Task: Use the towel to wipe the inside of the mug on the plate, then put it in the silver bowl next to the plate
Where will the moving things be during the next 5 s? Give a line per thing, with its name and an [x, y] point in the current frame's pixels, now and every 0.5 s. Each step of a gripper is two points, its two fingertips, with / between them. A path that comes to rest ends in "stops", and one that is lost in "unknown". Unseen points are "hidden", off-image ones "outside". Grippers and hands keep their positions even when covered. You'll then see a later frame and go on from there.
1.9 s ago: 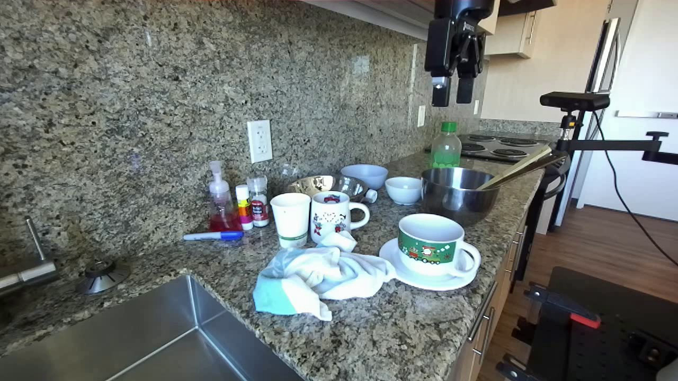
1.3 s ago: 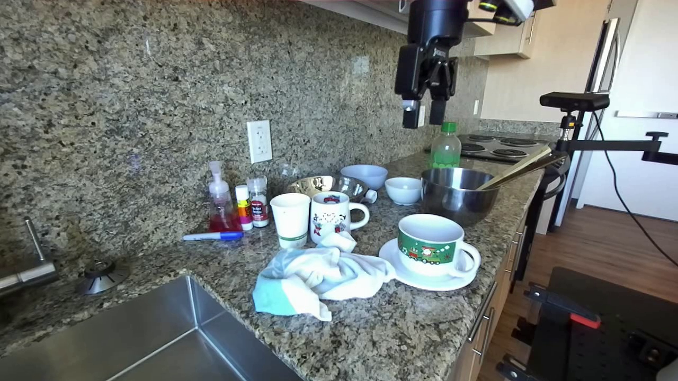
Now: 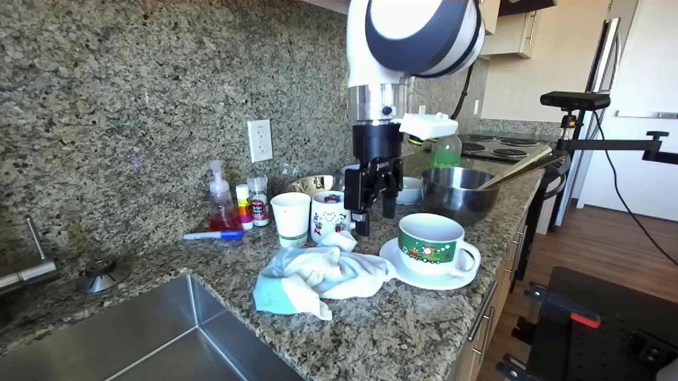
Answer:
white and light blue towel: [321, 277] [321, 277] [321, 278] [320, 280] [316, 278] [322, 264] [340, 236] [368, 219] [404, 204] [438, 219] [447, 250]
gripper: [387, 217]/[363, 233] [359, 247]/[335, 266] [347, 265]/[322, 287] [339, 278]/[326, 290] [328, 279]/[326, 280] [323, 248]/[320, 249] [346, 205]/[344, 206] [366, 166]/[364, 167] [394, 141]/[391, 141] [435, 153]/[433, 153] [453, 218]/[451, 219]

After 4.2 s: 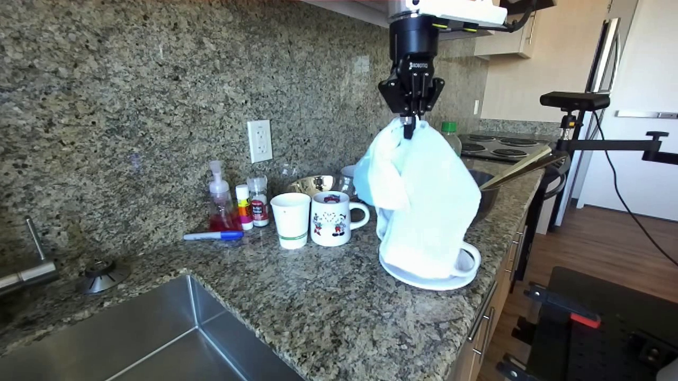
white and light blue towel: [420, 197] [448, 233] [446, 257] [441, 258] [436, 256] [426, 255] [423, 255] [430, 253] [438, 251] stops
gripper: [411, 137]/[409, 138] [447, 179]/[444, 180] [451, 231]/[449, 233] [440, 242]/[438, 243] [430, 246]/[428, 247] [420, 235]/[418, 235] [419, 226]/[417, 227] [444, 224]/[442, 225] [465, 224]/[463, 225] [453, 219]/[451, 220] [439, 233]/[437, 234]

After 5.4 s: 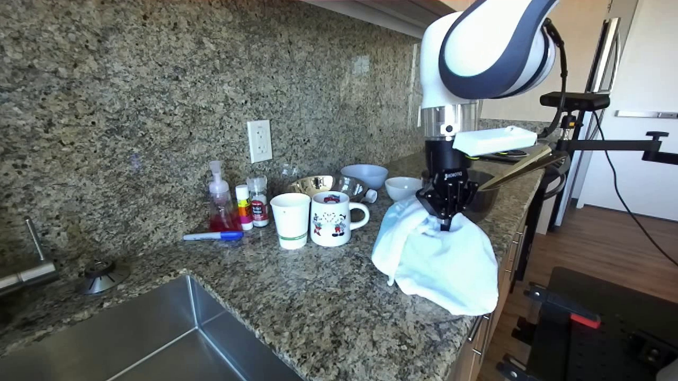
white and light blue towel: [438, 256] [437, 256] [436, 259] [435, 258] [433, 257] [433, 256] [433, 255] [428, 255] [425, 254] [420, 253] [412, 241]
gripper: [449, 234]/[447, 235] [448, 224]/[445, 225] [433, 236]/[430, 237] [451, 236]/[449, 238] [441, 236]/[438, 238] [437, 249]/[434, 250] [440, 246]/[438, 247] [434, 257]/[431, 258] [429, 247]/[427, 249] [417, 231]/[414, 232] [402, 200]/[400, 201]

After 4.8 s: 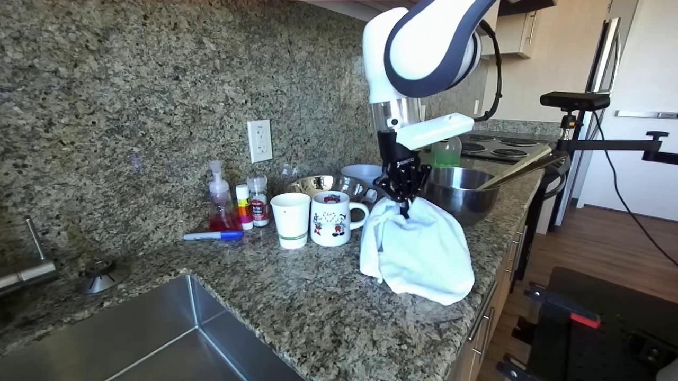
white and light blue towel: [416, 250] [406, 227] [408, 193] [423, 162] [442, 157] [451, 164] [453, 169] [456, 165] [462, 160] [468, 166] [469, 172]
gripper: [408, 215]/[406, 216] [398, 176]/[396, 176] [409, 136]/[407, 137] [434, 114]/[431, 115] [458, 115]/[455, 115] [463, 127]/[460, 127] [463, 127]/[460, 127] [463, 125]/[460, 125] [483, 119]/[480, 120] [491, 130]/[489, 130] [488, 141]/[485, 141]

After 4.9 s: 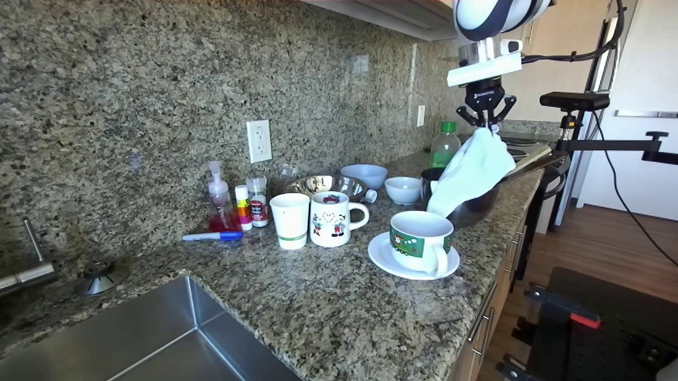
white and light blue towel: [469, 171] [468, 176] [467, 182] [466, 183] [466, 182] [465, 178] [464, 185] stops
gripper: [489, 139]/[487, 140] [481, 148]/[478, 148] [482, 164]/[479, 165] [479, 174]/[476, 174] [488, 168]/[467, 169] [498, 134]/[463, 134] [500, 115]/[464, 115] [511, 100]/[472, 101] [544, 83]/[502, 84] [540, 87]/[500, 86] [507, 105]/[479, 96]

